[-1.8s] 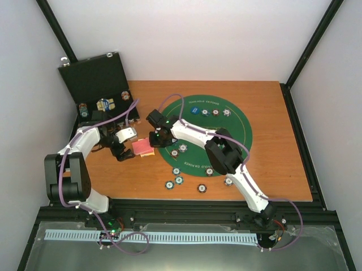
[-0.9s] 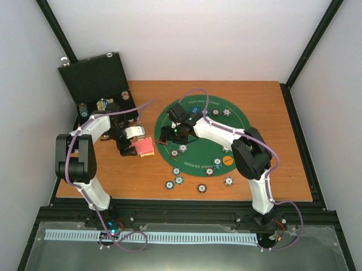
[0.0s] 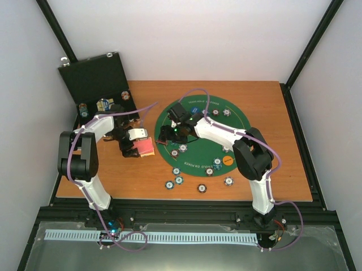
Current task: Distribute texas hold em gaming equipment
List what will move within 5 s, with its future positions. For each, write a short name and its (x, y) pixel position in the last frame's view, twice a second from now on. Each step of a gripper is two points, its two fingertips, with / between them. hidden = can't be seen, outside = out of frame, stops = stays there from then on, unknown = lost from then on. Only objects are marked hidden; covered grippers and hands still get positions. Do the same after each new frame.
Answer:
robot's right gripper: (159, 139)/(173, 141) (159, 140)/(172, 141) (160, 140)/(173, 141) (169, 142)/(181, 144) (168, 141)/(180, 144) (165, 140)/(176, 143) (160, 142)/(170, 146) (155, 143)/(163, 148) (162, 145)/(170, 149) (153, 143)/(159, 147) (146, 143)/(150, 146)

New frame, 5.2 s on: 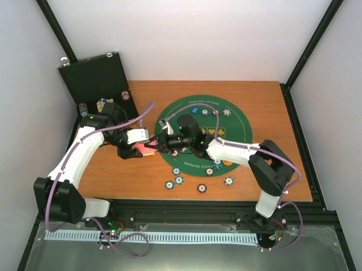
deck of red-backed playing cards: (145, 147) (141, 149) (140, 151) (139, 152) (138, 153) stops
red-backed playing card: (147, 146) (143, 149) (141, 151) (140, 152) stops
robot's left gripper: (141, 143)/(142, 156) (140, 140)/(142, 162) (140, 144)/(141, 159) (139, 145)/(141, 159) (137, 146)/(140, 162) (137, 147)/(140, 162) (137, 148)/(139, 163) (136, 149)/(138, 164) stops
robot's right gripper: (145, 145)/(146, 146) (142, 148)/(143, 148) (137, 150)/(138, 151) (137, 151)/(139, 151) (136, 153)/(137, 153) (136, 153)/(138, 154) (137, 153)/(143, 155) (140, 153)/(145, 154) (144, 150)/(150, 153) stops

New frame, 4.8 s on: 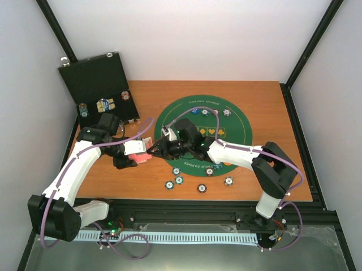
red-backed playing card: (142, 154) (141, 154) (143, 152) (163, 134) (162, 126) (160, 127) stops
robot's right gripper: (148, 152)/(153, 154) (146, 151)/(148, 152) (148, 150)/(149, 150) (172, 131)/(172, 131) (167, 123)/(167, 123) (163, 124)/(168, 128) (169, 129)/(179, 134) (153, 154)/(162, 157) (142, 155)/(150, 157) (135, 156)/(142, 160) (132, 156)/(139, 159)

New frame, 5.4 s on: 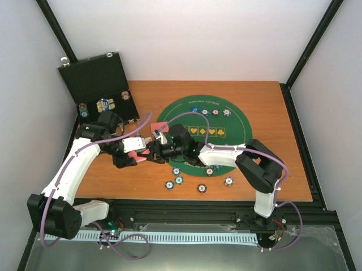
red-backed playing card: (139, 154) (140, 154) (142, 153) (158, 135) (189, 98) (194, 97) (196, 100) stops
robot's right gripper: (138, 154)/(144, 158) (142, 153)/(148, 156) (144, 153)/(146, 154) (159, 139)/(159, 139) (194, 95)/(194, 95) (196, 101)/(196, 101) (199, 100)/(201, 102) (200, 99)/(208, 106) (198, 104)/(209, 111) (164, 153)/(173, 155) (144, 160)/(153, 161)

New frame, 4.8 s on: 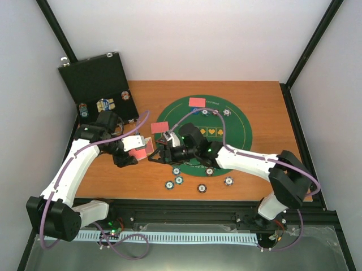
red-backed playing card: (137, 153) (137, 153) (137, 154) (137, 155) (140, 156) (142, 155) (148, 154) (175, 157) (203, 159) (212, 156) (212, 153)
robot's right gripper: (149, 159)/(158, 160) (139, 160)/(148, 163) (134, 158)/(141, 161) (132, 155)/(139, 159) (138, 155)/(144, 158) (143, 155)/(144, 156) (149, 153)/(150, 153) (199, 151)/(199, 151) (212, 163)/(212, 163) (213, 152)/(213, 152) (214, 152)/(215, 152)

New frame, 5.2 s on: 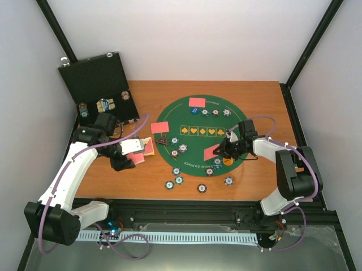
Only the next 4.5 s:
red-backed playing card: (212, 152) (210, 153) (205, 155) (205, 156) (206, 158) (206, 158) (206, 158) (206, 158) hidden hidden
robot's right gripper: (214, 152)/(214, 153) (212, 153)/(212, 153) (207, 155)/(207, 155) (208, 155)/(213, 158) (212, 149)/(219, 152) (199, 154)/(208, 156) (172, 143)/(181, 146) (145, 158)/(153, 161) (137, 159)/(144, 162) (131, 158)/(138, 162)

